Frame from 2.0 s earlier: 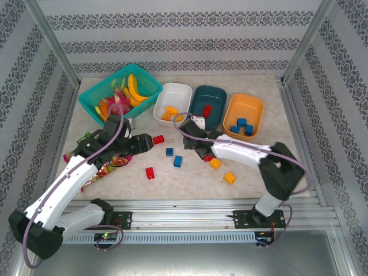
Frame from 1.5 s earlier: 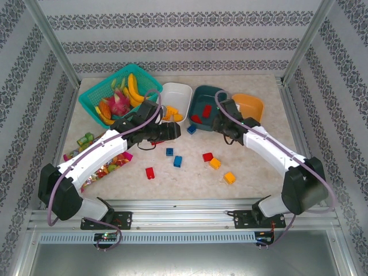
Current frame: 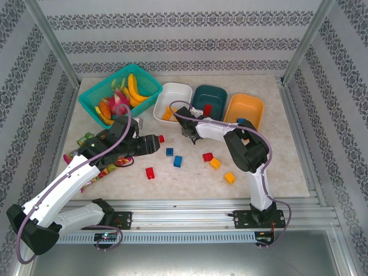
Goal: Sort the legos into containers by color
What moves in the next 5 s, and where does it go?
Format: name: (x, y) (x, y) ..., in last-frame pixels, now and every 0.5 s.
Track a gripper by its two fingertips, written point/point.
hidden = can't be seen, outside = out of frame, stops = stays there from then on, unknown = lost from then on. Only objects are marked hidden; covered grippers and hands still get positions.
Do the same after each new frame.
robot's left gripper: (143, 146)/(157, 144) (143, 149)/(157, 146) (158, 139)/(172, 136) (191, 118)/(204, 117) (198, 115)/(211, 114) (205, 148)/(218, 153) (204, 171)/(218, 178) (207, 167)/(221, 174) (208, 163)/(221, 170) (210, 163)/(217, 168) (186, 119)/(194, 120)
robot's right gripper: (190, 130)/(197, 132) (190, 131)/(196, 132) (202, 125)/(208, 127) (232, 117)/(237, 120) (229, 118)/(238, 124) (232, 120)/(244, 127) (244, 159)/(258, 167) (245, 159)/(260, 166) (246, 157)/(260, 164) (246, 155)/(260, 162) (219, 138)/(232, 142)

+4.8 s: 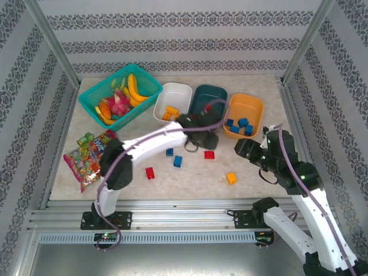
blue lego brick: (170, 152) (170, 152) (170, 152) (170, 152) (170, 152) (170, 152) (170, 152) (172, 145) hidden (241, 111) (235, 114)
robot's left gripper: (204, 142)/(212, 145) (174, 105)/(182, 105) (177, 103)/(185, 101) (175, 98)/(186, 96) (145, 107)/(158, 102) (120, 163)/(134, 156) (118, 167)/(133, 160) (121, 165)/(135, 158) (146, 131)/(159, 125) (179, 122)/(194, 118) (173, 121)/(189, 117)
robot's right gripper: (238, 145)/(250, 151) (197, 125)/(209, 130) (190, 114)/(201, 121) (194, 116)/(205, 123) (177, 136)/(192, 134) (166, 149)/(180, 147) (164, 151)/(176, 151) (168, 150)/(173, 150) (219, 105)/(225, 107) (239, 109)/(244, 111) (234, 110)/(243, 114)

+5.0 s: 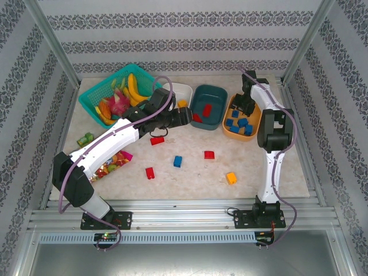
orange lego brick: (231, 178) (231, 178) (231, 178) (231, 178) (230, 178) (228, 178) (209, 148) (185, 112) (173, 98) stops
robot's left gripper: (173, 120)/(189, 117) (155, 128)/(172, 125) (184, 154)/(199, 153) (213, 176)/(231, 173) (220, 182)/(236, 178) (224, 182)/(230, 181) (211, 157)/(217, 155) (175, 108)/(181, 105) (169, 100)/(174, 97) (168, 101)/(176, 96) (163, 84)/(174, 78)
robot's right gripper: (234, 110)/(243, 114) (232, 96)/(244, 100) (225, 145)/(237, 149) (221, 155)/(232, 158) (227, 162)/(237, 165) (230, 165)/(239, 168) (227, 154)/(237, 157) (207, 120)/(217, 127) (199, 108)/(208, 117) (200, 112)/(210, 121) (198, 122)/(211, 126)

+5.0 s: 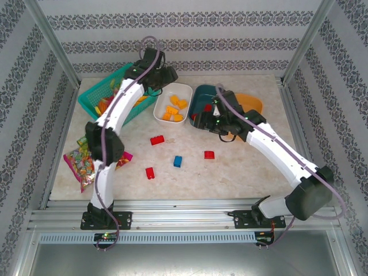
long red lego brick: (157, 140) (157, 140) (157, 140) (158, 140) (159, 141) hidden hidden hidden hidden (215, 110) (215, 110)
robot's left gripper: (163, 84)/(173, 78) (127, 131)/(139, 124) (109, 163)/(122, 156) (105, 165)/(120, 159) (107, 165)/(121, 159) (137, 139)/(150, 135) (168, 124)/(180, 122) (171, 123)/(183, 120) (166, 121)/(179, 119) (142, 138)/(156, 136) (130, 163)/(144, 161)
robot's right gripper: (197, 123)/(210, 127) (170, 136)/(183, 138) (154, 135)/(165, 142) (155, 136)/(164, 144) (160, 139)/(163, 142) (192, 107)/(196, 110) (216, 100)/(219, 102) (215, 106)/(219, 107) (210, 99)/(219, 103) (186, 120)/(201, 121) (171, 158)/(188, 160)

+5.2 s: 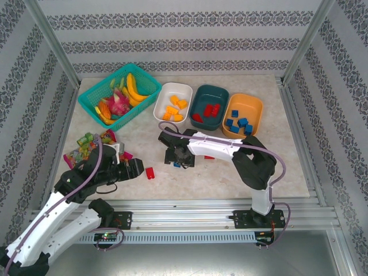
blue lego brick: (178, 162) hidden hidden hidden (245, 110) (244, 112) hidden (244, 113) hidden hidden hidden
robot's left gripper: (129, 169)/(143, 166) (129, 173)/(142, 170) (147, 152)/(160, 148) (188, 121)/(201, 118) (215, 106)/(229, 104) (215, 109)/(229, 106) (174, 130)/(191, 128) (140, 169)/(158, 168) (143, 174)/(158, 173) (148, 174)/(154, 174) (170, 139)/(176, 138)
robot's right gripper: (171, 161)/(187, 163) (177, 164)/(183, 165) (194, 135)/(201, 136) (240, 113)/(246, 115) (243, 110)/(248, 112) (240, 110)/(249, 115) (217, 106)/(231, 111) (182, 163)/(195, 161) (180, 165)/(192, 163) (181, 166)/(193, 164) (206, 133)/(218, 138)

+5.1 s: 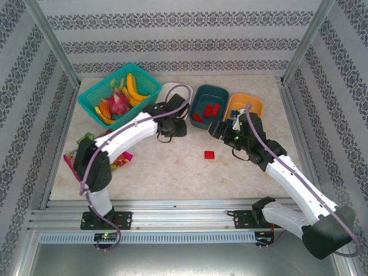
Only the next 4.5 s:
robot's left gripper: (176, 133)/(182, 133) (200, 111)/(206, 111) (199, 105)/(205, 106) (197, 107)/(205, 108) (196, 102)/(208, 103) (179, 99)/(195, 100) (151, 152)/(165, 153) (146, 155)/(160, 156) stops
robot's right gripper: (210, 128)/(222, 134) (223, 111)/(231, 121) (222, 118)/(229, 129) (224, 118)/(229, 131) (226, 118)/(231, 131) (218, 136)/(222, 148) (212, 142)/(214, 155) (208, 148)/(209, 160) (207, 152)/(208, 161) (208, 153)/(209, 158)

